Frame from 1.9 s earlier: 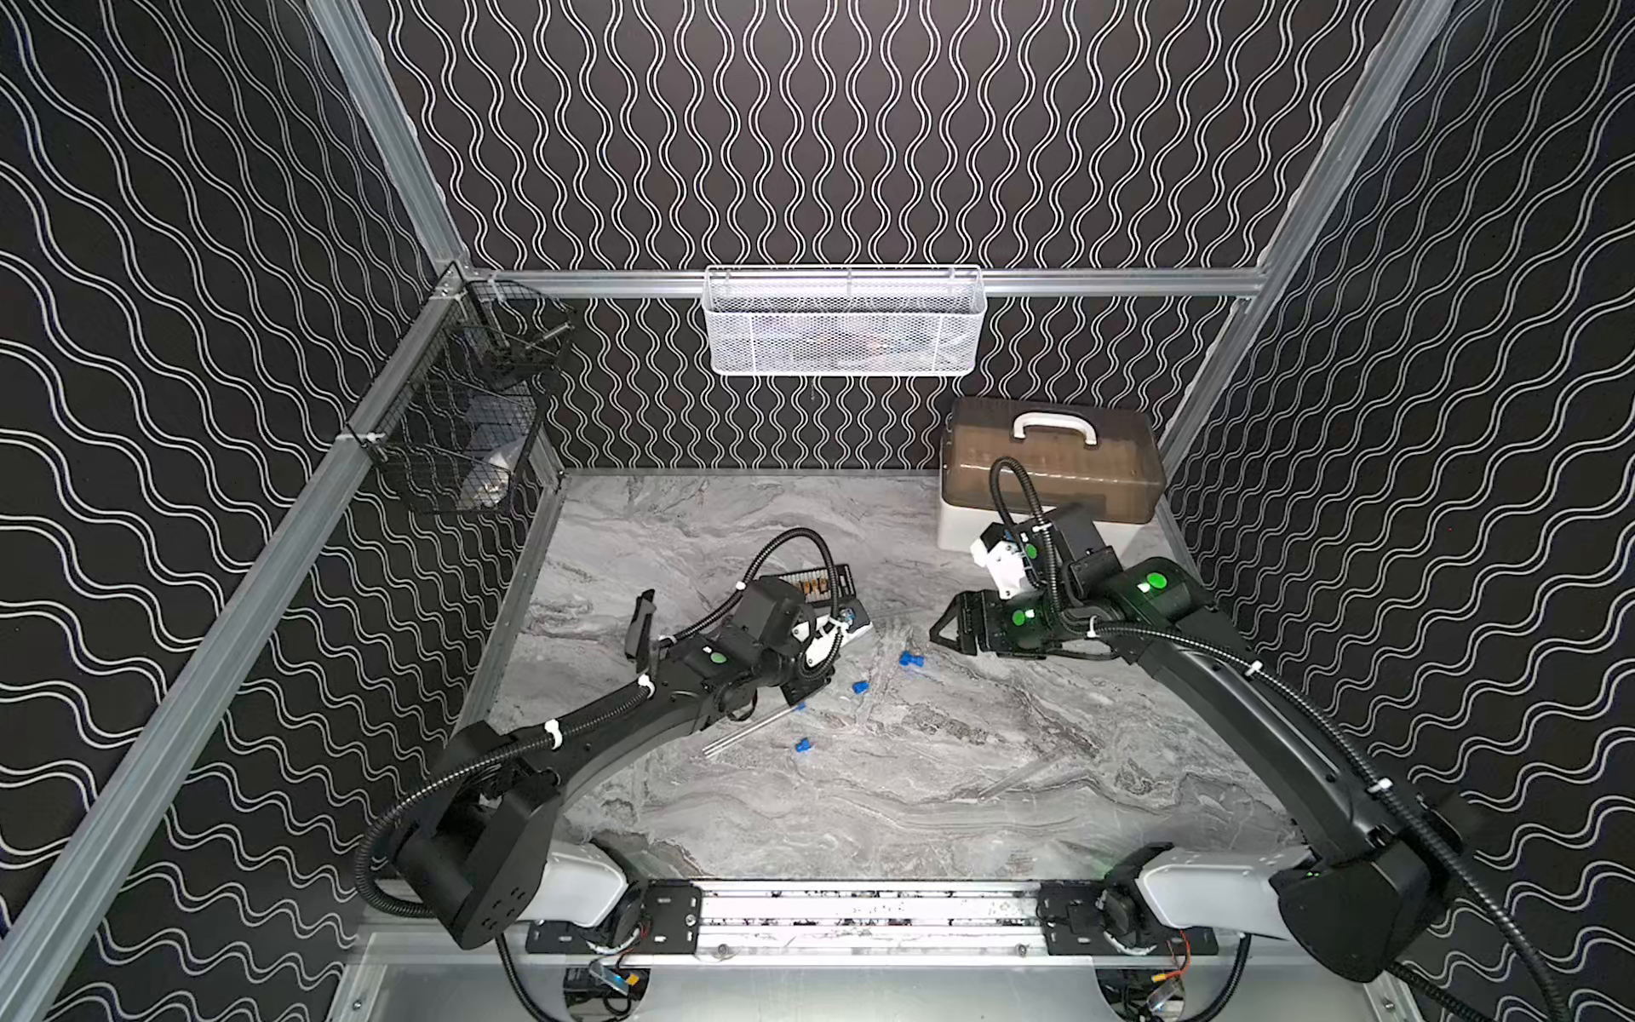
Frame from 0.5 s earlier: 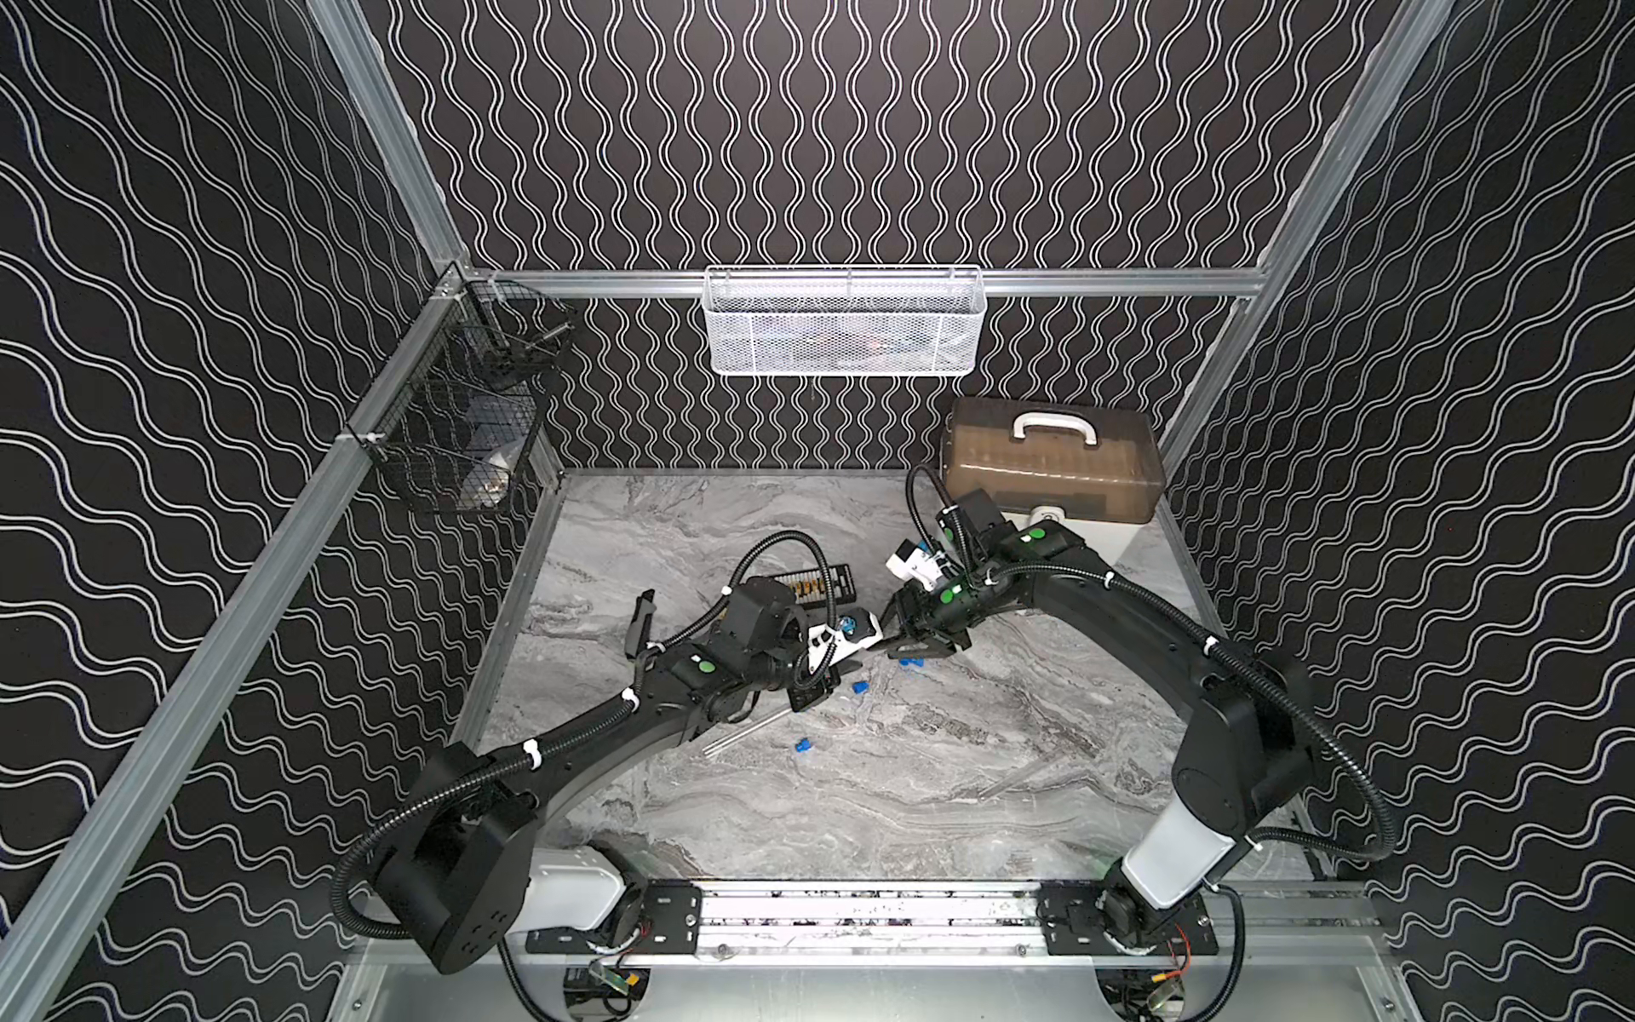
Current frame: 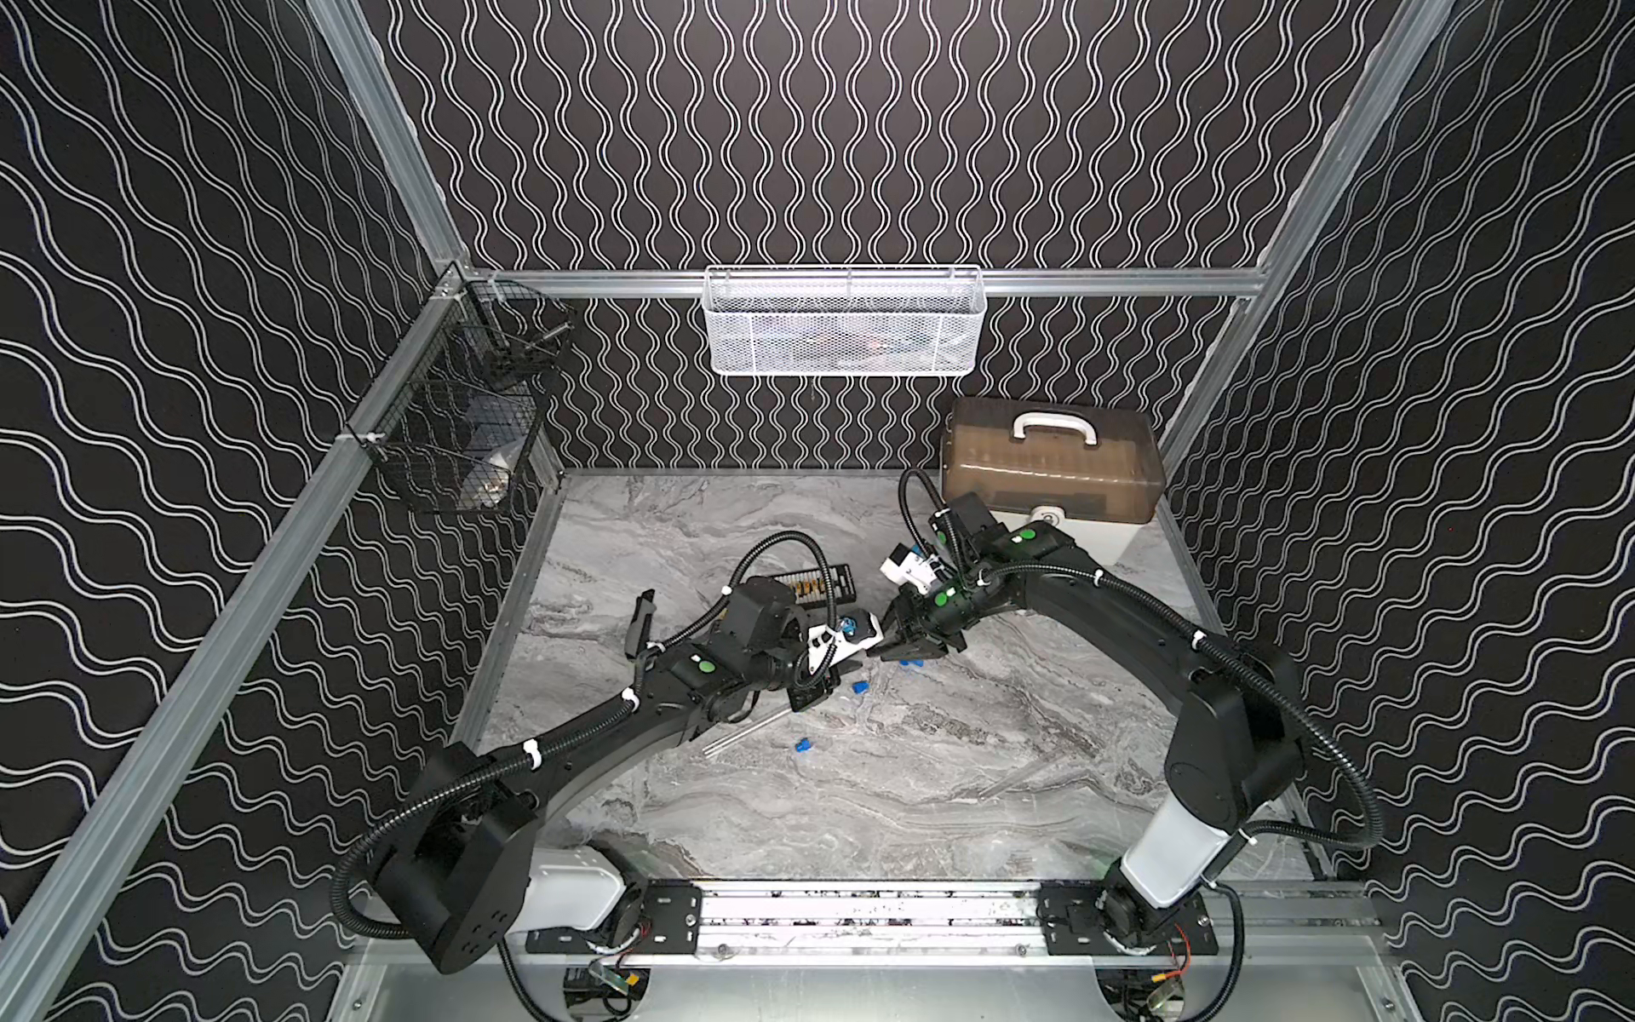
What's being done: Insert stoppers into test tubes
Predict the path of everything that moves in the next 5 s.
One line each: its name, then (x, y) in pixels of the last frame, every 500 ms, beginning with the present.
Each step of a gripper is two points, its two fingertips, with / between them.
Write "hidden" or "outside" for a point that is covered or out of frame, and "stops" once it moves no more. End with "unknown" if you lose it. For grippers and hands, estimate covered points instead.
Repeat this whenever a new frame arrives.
clear test tube: (861, 646) (861, 646) (861, 646) (857, 653) (850, 659) (848, 658) (826, 647) (746, 610) (736, 606) stops
robot's left gripper: (856, 655)/(858, 664) (856, 655)/(859, 664) (855, 654)/(859, 666) (848, 659)/(854, 677) (843, 668)/(847, 684) (844, 671)/(846, 680) (824, 659)/(827, 667) (745, 623)/(753, 626) (733, 627)/(741, 630) (718, 629)/(726, 631) (716, 625)/(724, 627)
robot's right gripper: (869, 652)/(881, 657) (870, 654)/(877, 657) (871, 655)/(876, 657) (869, 658)/(874, 660) (871, 661)/(876, 664) (870, 661)/(877, 664) (911, 620)/(931, 627) (902, 678)/(916, 659) (881, 685)/(881, 659) (835, 745)/(829, 715) (816, 760)/(806, 731)

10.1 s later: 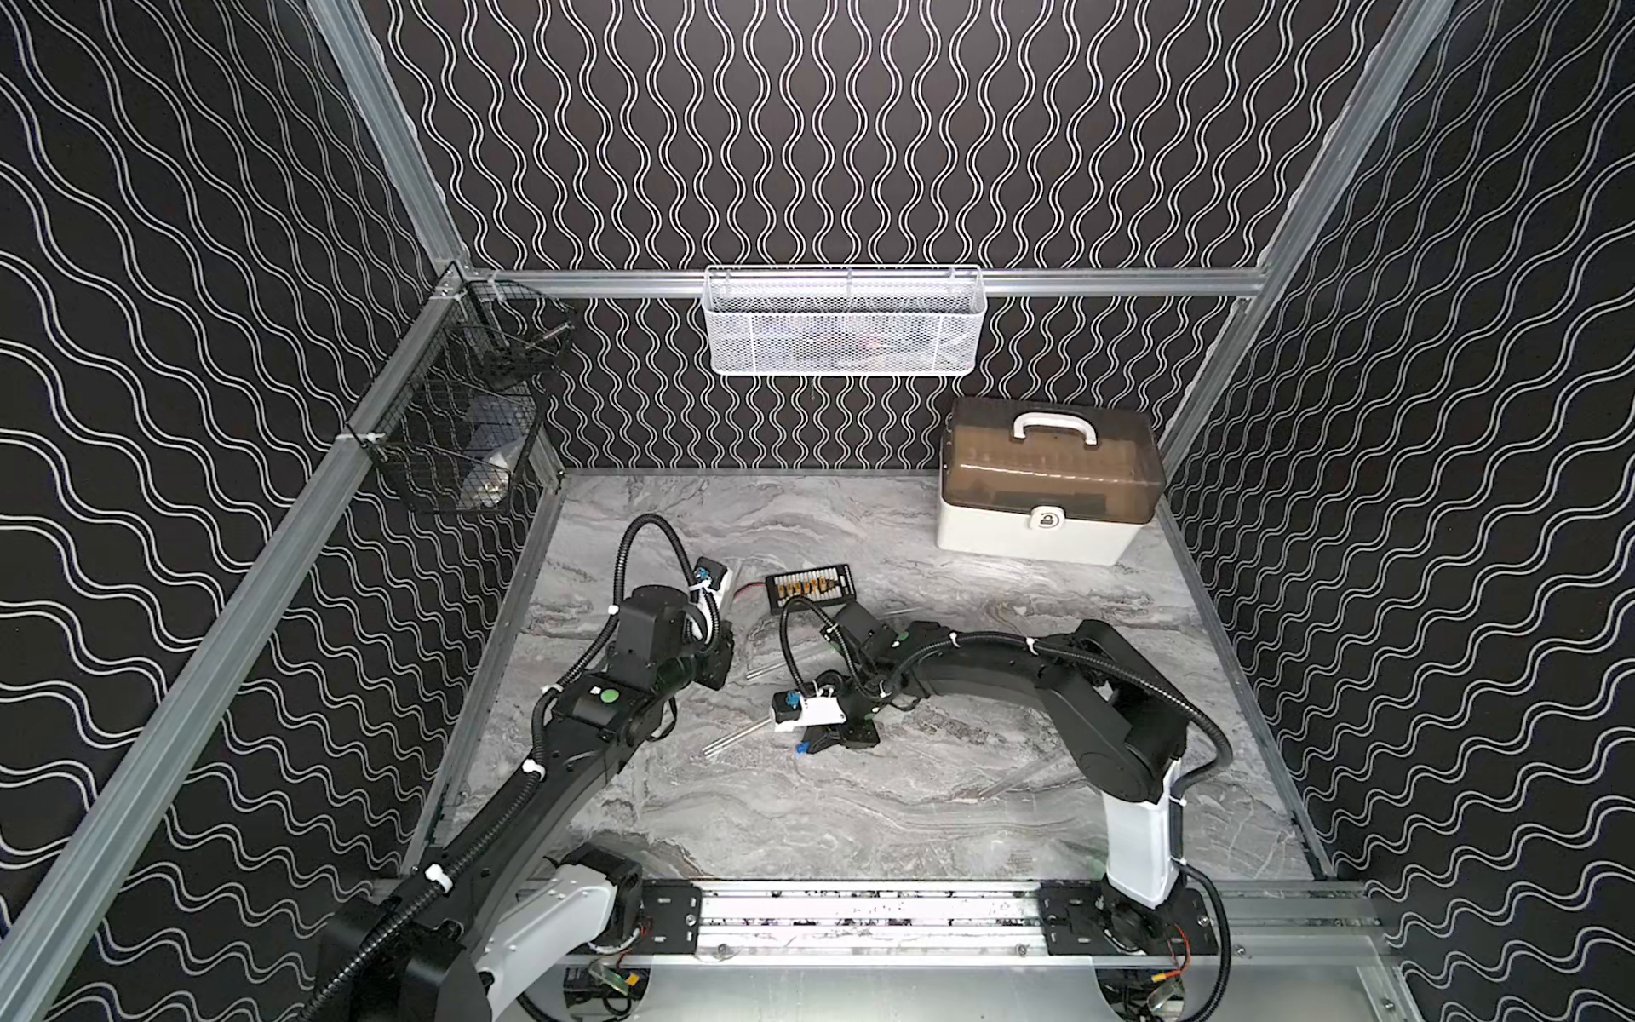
clear test tube: (723, 606) (736, 626) (790, 693) (802, 708) (803, 708) (805, 708) (807, 708) (801, 712) (798, 712) (808, 708) (791, 705)
blue stopper: (805, 746) (853, 715) (886, 707) (879, 703) (869, 697) (863, 695) (861, 695) (855, 695) (857, 695) (873, 695) (853, 690)
robot's left gripper: (719, 622)/(727, 625) (727, 629)/(734, 634) (773, 689)/(775, 698) (787, 691)/(787, 700) (792, 690)/(791, 699) (793, 690)/(793, 699) (793, 691)/(793, 700) (787, 690)/(787, 699) (784, 694)/(785, 704) (814, 691)/(815, 700) (751, 703)/(754, 712)
robot's right gripper: (810, 747)/(808, 742) (861, 715)/(861, 711) (894, 708)/(894, 702) (885, 706)/(886, 699) (875, 701)/(876, 694) (871, 700)/(871, 693) (867, 700)/(867, 693) (857, 699)/(857, 694) (850, 698)/(851, 693) (867, 671)/(871, 634) (904, 674)/(920, 650)

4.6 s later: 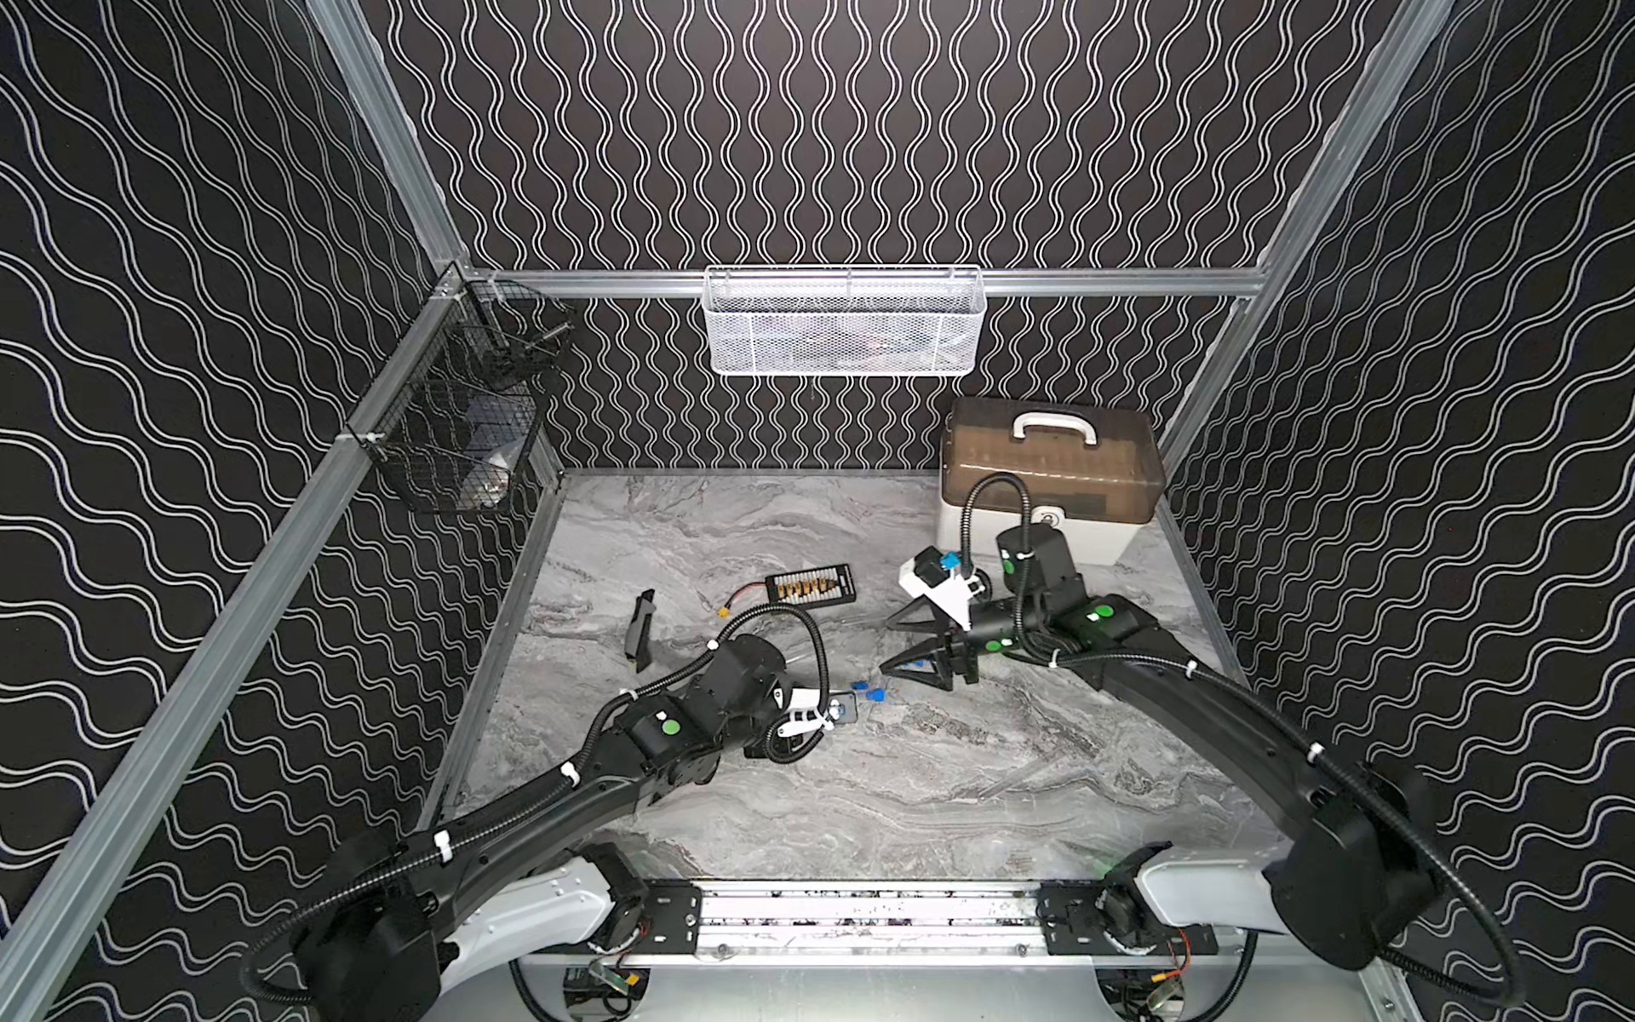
clear test tube: (810, 708) (786, 705) (763, 701) stops
blue stopper: (876, 695) (848, 689) (819, 682) (805, 681) stops
robot's left gripper: (807, 694)/(808, 703) (742, 703)/(744, 711) (746, 703)/(748, 710) (741, 714)/(744, 721) (739, 711)/(744, 721) (729, 695)/(739, 715) (720, 642)/(735, 662) (737, 590)/(757, 605) (794, 640)/(806, 659) (792, 652)/(803, 671) (788, 652)/(797, 669)
robot's right gripper: (883, 666)/(888, 627) (904, 670)/(920, 647) (900, 662)/(916, 638) (899, 661)/(914, 637) (903, 666)/(917, 641) (908, 672)/(923, 645) (918, 664)/(941, 640) (953, 646)/(987, 633) stops

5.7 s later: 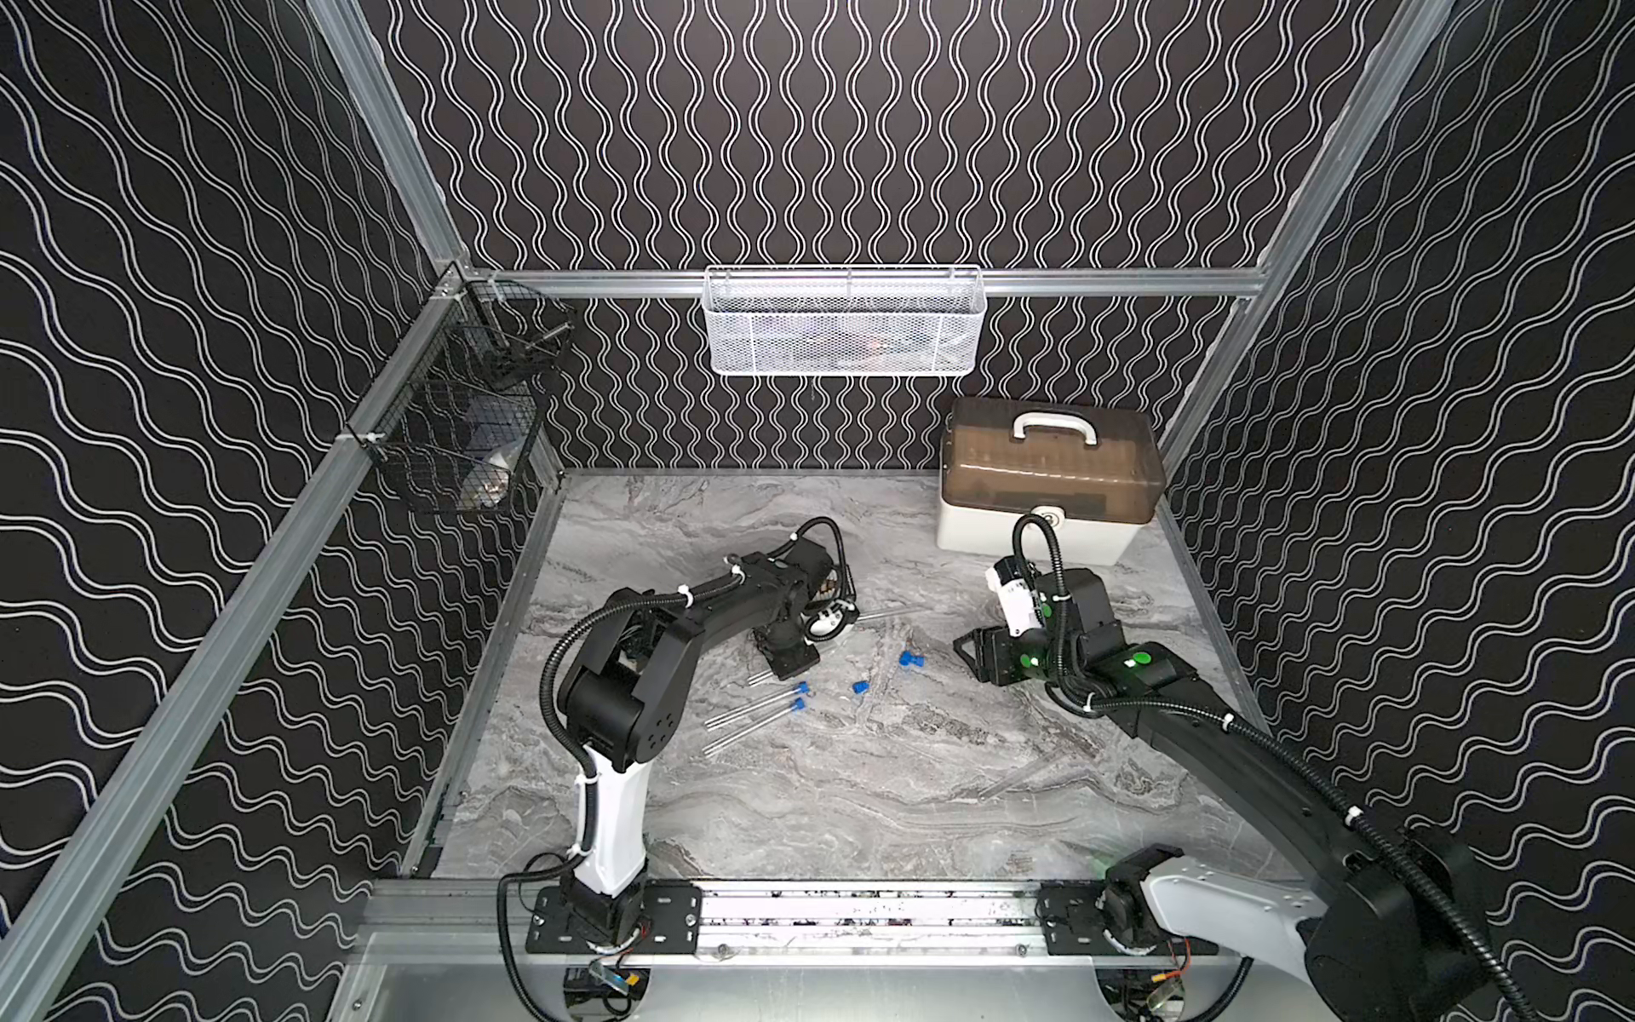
clear test tube: (856, 621) (846, 621) (848, 626) (863, 636) (871, 639) (871, 639) (871, 639) (868, 644) (865, 648) (860, 651) (848, 654)
robot's left gripper: (786, 663)/(791, 670) (782, 653)/(785, 660) (797, 648)/(800, 655) (843, 655)/(846, 664) (853, 657)/(855, 665) (852, 656)/(855, 665) (851, 658)/(853, 666) (847, 657)/(852, 677) (846, 662)/(849, 674) (844, 664)/(846, 673) (829, 669)/(832, 678)
robot's right gripper: (958, 644)/(992, 637) (959, 642)/(994, 634) (948, 621)/(980, 619) (901, 614)/(926, 625) (884, 635)/(901, 643) (874, 648)/(885, 653) (876, 653)/(881, 655) (876, 652)/(880, 654) (872, 654)/(877, 656) (869, 656)/(873, 658) (874, 632)/(894, 642)

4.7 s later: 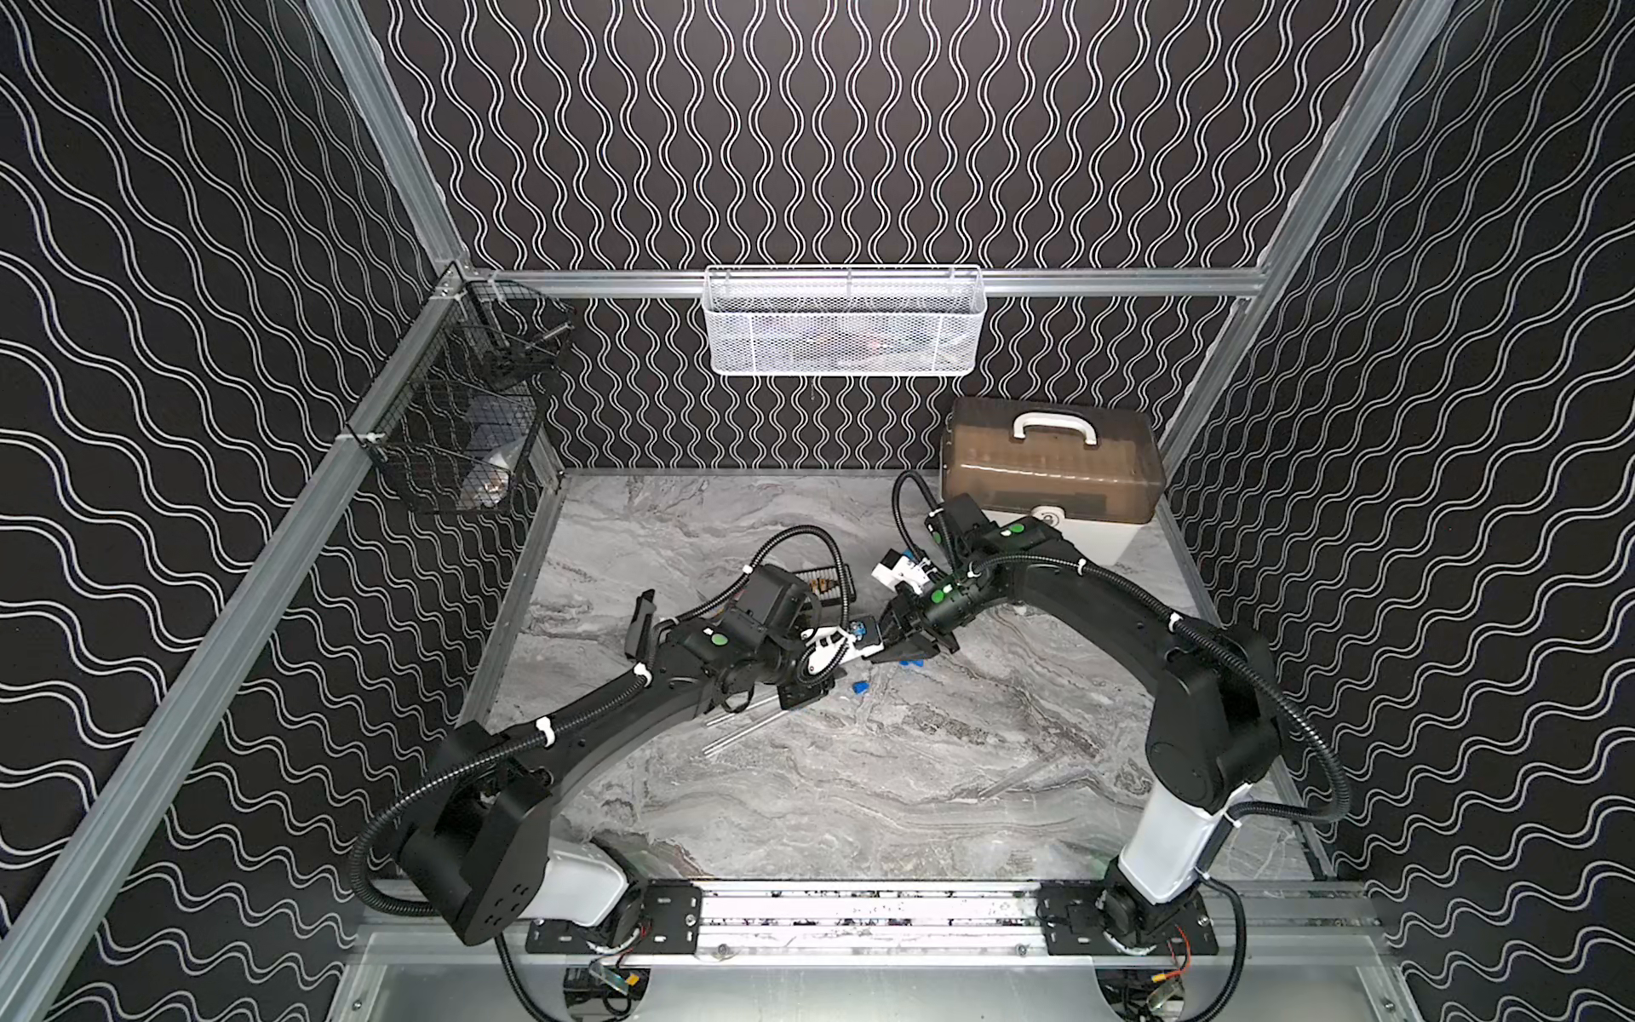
clear test tube: (858, 652) (829, 642) (798, 623) (795, 621) (800, 621) (802, 621) (800, 621) (802, 623) (810, 638) (830, 686) (839, 703)
blue stopper: (917, 662) (917, 662) (917, 662) (917, 662) (917, 662) (917, 662) (917, 662) (925, 659) (932, 664) (921, 691) (901, 701)
robot's left gripper: (841, 664)/(843, 673) (808, 666)/(813, 674) (786, 641)/(793, 647) (790, 639)/(796, 645) (792, 641)/(797, 647) (791, 639)/(796, 646) (791, 638)/(796, 645) (792, 638)/(797, 645) (796, 642)/(800, 651) (822, 687)/(822, 697) (827, 694)/(827, 703)
robot's right gripper: (865, 654)/(872, 658) (906, 613)/(926, 621) (932, 622)/(955, 612) (932, 657)/(941, 635) (920, 668)/(926, 648) (918, 669)/(922, 654) (919, 668)/(921, 657) (922, 665)/(923, 659) (943, 667)/(945, 662) (926, 702)/(927, 696) (897, 702)/(898, 696)

